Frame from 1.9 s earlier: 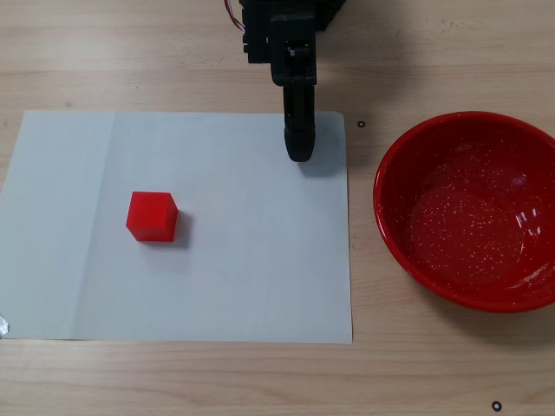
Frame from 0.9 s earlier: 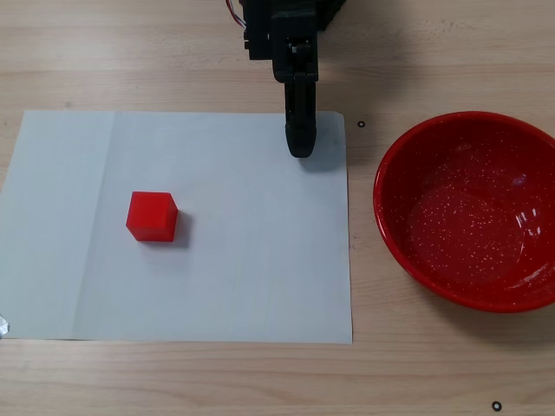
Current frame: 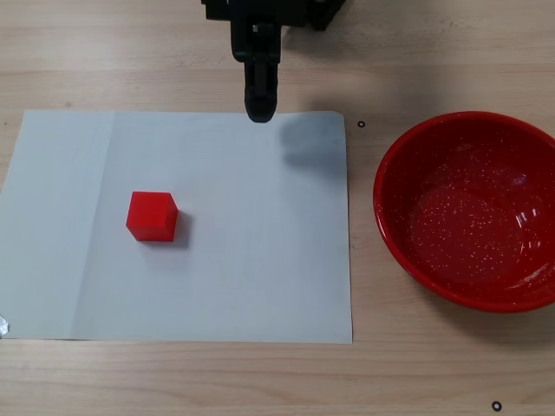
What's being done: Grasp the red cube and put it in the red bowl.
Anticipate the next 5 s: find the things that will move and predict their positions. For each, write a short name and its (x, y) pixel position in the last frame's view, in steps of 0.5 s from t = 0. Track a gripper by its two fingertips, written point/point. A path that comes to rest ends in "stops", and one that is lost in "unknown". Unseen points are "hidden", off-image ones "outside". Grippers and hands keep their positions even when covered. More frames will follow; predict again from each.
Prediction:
red cube: (153, 217) (153, 217) (153, 217) (153, 217) (153, 217) (153, 217) (153, 217) (152, 217) (150, 217) (149, 217) (137, 206)
black gripper: (260, 120)/(261, 115) (217, 113)/(219, 107) (171, 130)/(178, 119) (144, 167)/(158, 129) (132, 223)/(155, 134) (132, 258)/(157, 154) (135, 269)/(159, 166) (137, 272)/(159, 174) (137, 260)/(157, 182) (138, 249)/(156, 189) (125, 237)/(144, 179)

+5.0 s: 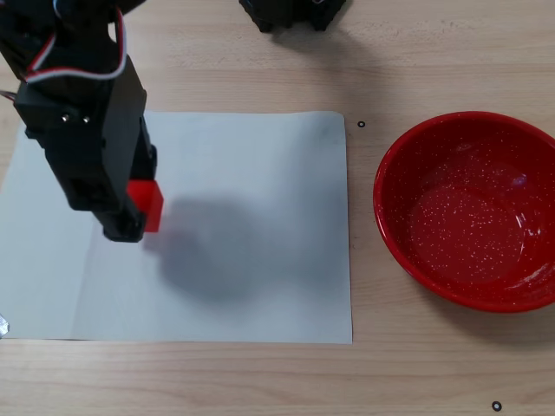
red cube: (137, 206) (134, 217) (217, 237) (305, 209) (393, 181) (465, 165) (472, 201) (474, 215) stops
black gripper: (125, 237)/(144, 179) (121, 248)/(142, 188) (219, 267)/(220, 208) (315, 236)/(302, 180) (412, 204)/(384, 152) (488, 179)/(447, 131) (477, 176)/(439, 138) (423, 165)/(398, 139) (340, 150)/(335, 134) (302, 151)/(303, 140) (293, 161)/(292, 150)

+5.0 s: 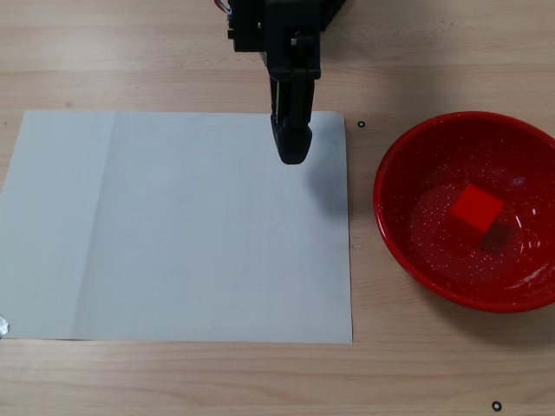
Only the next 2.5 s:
black gripper: (293, 161)/(292, 150) (299, 168)/(296, 156) (302, 170)/(301, 157) (303, 159)/(303, 154) stops

